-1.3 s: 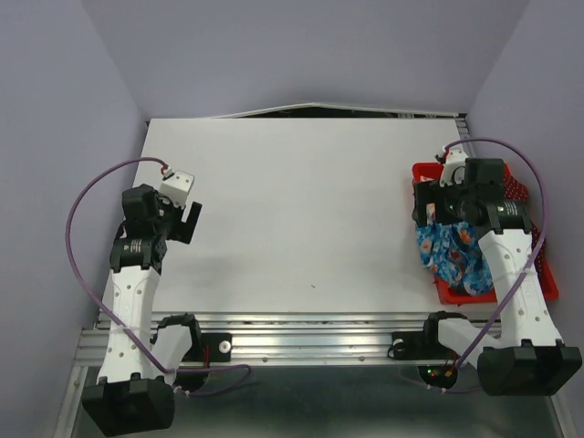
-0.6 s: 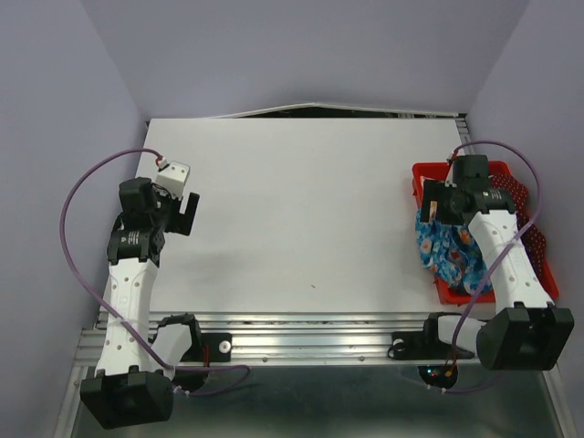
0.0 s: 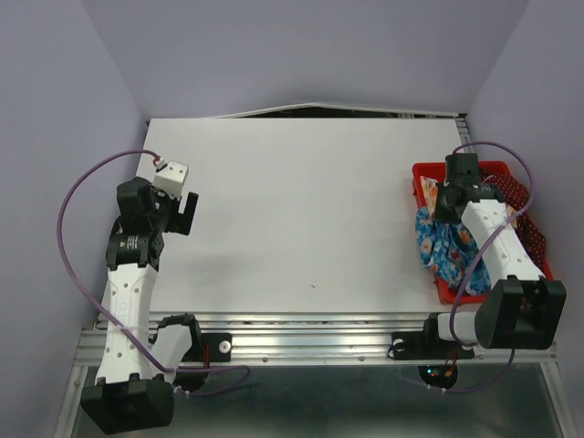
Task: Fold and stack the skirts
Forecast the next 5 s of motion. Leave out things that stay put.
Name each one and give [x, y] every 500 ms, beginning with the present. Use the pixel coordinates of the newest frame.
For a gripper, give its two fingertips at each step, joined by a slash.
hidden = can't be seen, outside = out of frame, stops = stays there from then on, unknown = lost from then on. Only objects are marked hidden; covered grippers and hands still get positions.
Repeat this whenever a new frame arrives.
blue floral skirt: [454, 251] [419, 211] [384, 171] [339, 147] [312, 212] [310, 226] [305, 213] [300, 201] stops
robot's left gripper: [153, 203]/[186, 213] [156, 203]/[189, 213] [159, 183]/[193, 192] [170, 164]/[202, 175] [236, 207]/[253, 229] [296, 241]/[306, 266] [300, 253]/[305, 263] [244, 215]/[252, 232] [250, 223]/[258, 242] [263, 245]/[271, 261] [268, 252]/[272, 259]
robot's right gripper: [448, 220]/[448, 220] [447, 186]/[447, 186] [421, 113]/[421, 113] [362, 79]/[362, 79] [353, 173]/[353, 173] [362, 180]/[362, 180] [372, 198]/[372, 198] [347, 217]/[361, 226] [359, 207]/[377, 196] [356, 233]/[364, 213] [355, 239]/[359, 221]

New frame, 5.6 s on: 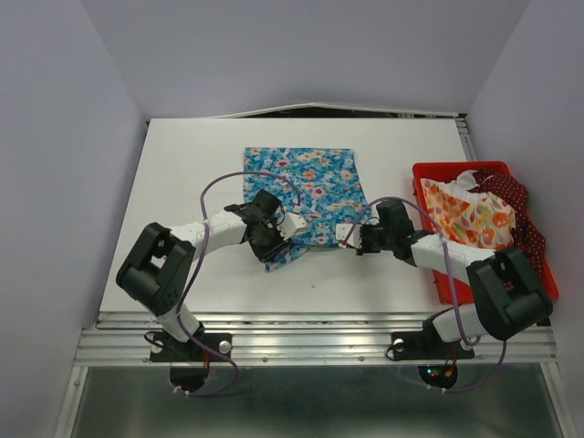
blue floral skirt: [300, 201] [299, 199] [299, 199] [299, 199] [296, 191] [292, 183] [281, 185] [269, 253] [284, 237] [287, 228] [287, 226]
robot's left gripper: [268, 251]/[272, 259] [256, 248]/[264, 264] [255, 249]/[263, 263] [259, 249]/[265, 259] [250, 239]/[250, 239] [222, 167]/[222, 167] [188, 152]/[188, 152] [191, 183]/[191, 183] [231, 170]/[231, 170] [210, 123]/[230, 136] [264, 249]/[268, 272]
robot's right gripper: [353, 238]/[353, 237] [353, 228]/[353, 228] [353, 227]/[353, 227] [353, 227]/[353, 227] [356, 217]/[356, 217] [352, 143]/[352, 143] [355, 134]/[355, 134] [355, 172]/[355, 172] [343, 178]/[343, 178] [347, 162]/[367, 147] [357, 225]/[370, 215]

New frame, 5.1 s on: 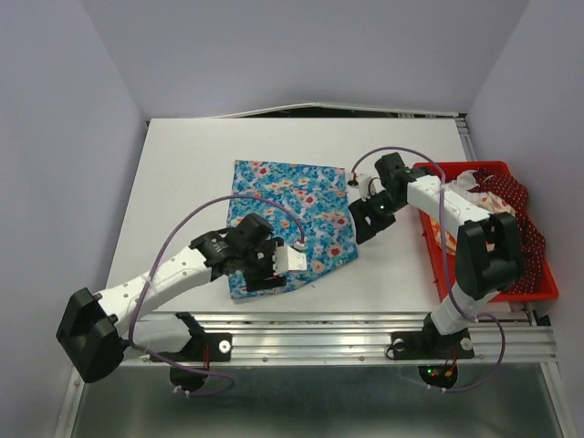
blue floral skirt: [287, 226] [287, 226] [287, 221] [285, 206] [285, 201] [284, 200] [282, 199] [283, 201] [284, 205] [284, 213] [284, 215]
robot's left gripper: [267, 261]/[269, 285] [274, 282]/[272, 300] [268, 262]/[268, 262] [255, 227]/[255, 227] [257, 222]/[257, 222] [257, 222]/[257, 222] [257, 222]/[257, 223] [256, 222]/[257, 222] [252, 226]/[252, 226] [252, 266]/[252, 283] [243, 226]/[251, 235]
robot's right gripper: [357, 242]/[369, 234] [349, 251]/[355, 249] [342, 219]/[342, 219] [338, 192]/[348, 186] [337, 237]/[343, 231] [324, 241]/[336, 236] [316, 225]/[319, 225] [328, 214]/[328, 214] [336, 215]/[339, 215] [338, 208]/[353, 205] [324, 214]/[332, 212]

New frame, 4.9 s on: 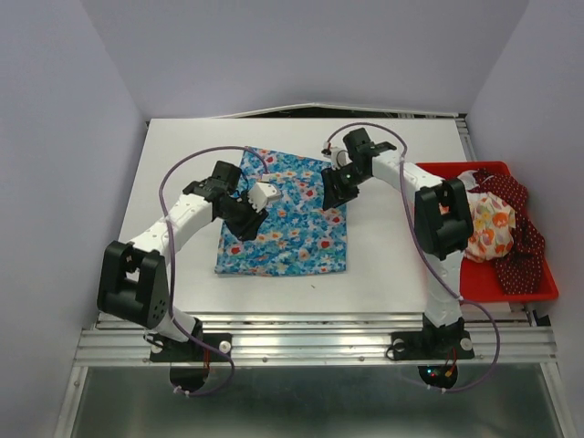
blue floral skirt: [284, 215] [284, 215] [284, 215] [284, 214] [284, 214] [280, 214] [277, 213] [276, 212] [276, 212] [278, 215] [286, 227]
robot's left gripper: [249, 228]/[256, 238] [224, 209]/[233, 213] [228, 204]/[234, 206] [231, 205]/[233, 206] [233, 205]/[233, 205] [225, 200]/[225, 200] [222, 193]/[222, 194] [213, 183]/[225, 189] [240, 248]/[245, 259] [264, 276]/[263, 288] [302, 262]/[300, 275]
robot's right gripper: [324, 208]/[333, 206] [333, 225]/[340, 222] [338, 263]/[344, 261] [338, 263]/[344, 261] [338, 263]/[344, 261] [339, 266]/[345, 264] [337, 267]/[343, 264] [310, 198]/[320, 191] [308, 203]/[317, 198] [314, 206]/[322, 199] [326, 230]/[332, 220]

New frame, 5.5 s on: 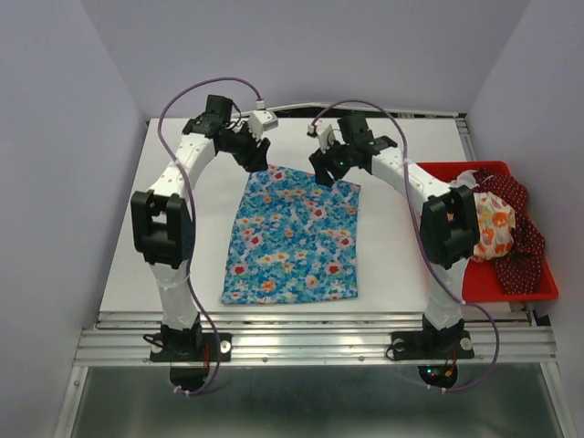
blue floral skirt: [294, 239] [294, 239] [294, 239] [297, 234] [299, 220] [294, 200] [294, 218] [294, 229] stops
robot's left gripper: [262, 158]/[269, 168] [259, 146]/[267, 157] [257, 158]/[263, 167] [260, 167]/[260, 167] [253, 155]/[253, 155] [242, 140]/[242, 140] [239, 214]/[239, 214] [242, 231]/[244, 243] [245, 238]/[247, 250] [248, 250]/[248, 253] [246, 244]/[246, 244]
robot's right gripper: [317, 182]/[327, 170] [343, 188]/[355, 178] [345, 192]/[354, 184] [347, 185]/[348, 184] [347, 168]/[347, 168] [353, 150]/[353, 150] [348, 215]/[348, 215] [347, 234]/[352, 217] [340, 249]/[342, 232] [341, 246]/[343, 238] [340, 239]/[340, 239]

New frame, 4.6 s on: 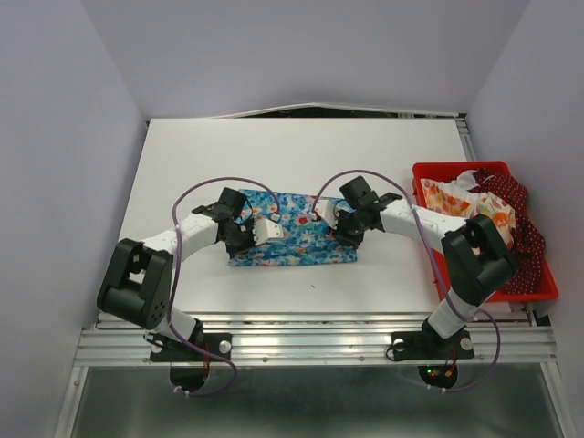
blue floral skirt: [294, 229] [294, 229] [292, 234] [295, 236] [296, 235] [298, 239] [298, 245] [298, 244] [297, 238] [290, 231] [286, 225]
robot's left gripper: [248, 252]/[248, 252] [246, 239]/[246, 239] [241, 248]/[242, 257] [247, 250]/[248, 255] [246, 255]/[246, 255] [248, 256]/[248, 256] [249, 266]/[249, 280] [253, 284]/[253, 292] [238, 242]/[238, 242] [223, 182]/[233, 203] [282, 246]/[281, 270]
robot's right gripper: [341, 244]/[341, 240] [339, 235]/[339, 235] [340, 256]/[340, 256] [342, 258]/[342, 258] [341, 250]/[341, 250] [343, 242]/[343, 242] [341, 253]/[344, 230] [319, 225]/[322, 214] [331, 240]/[335, 231] [298, 247]/[304, 240] [303, 247]/[309, 242]

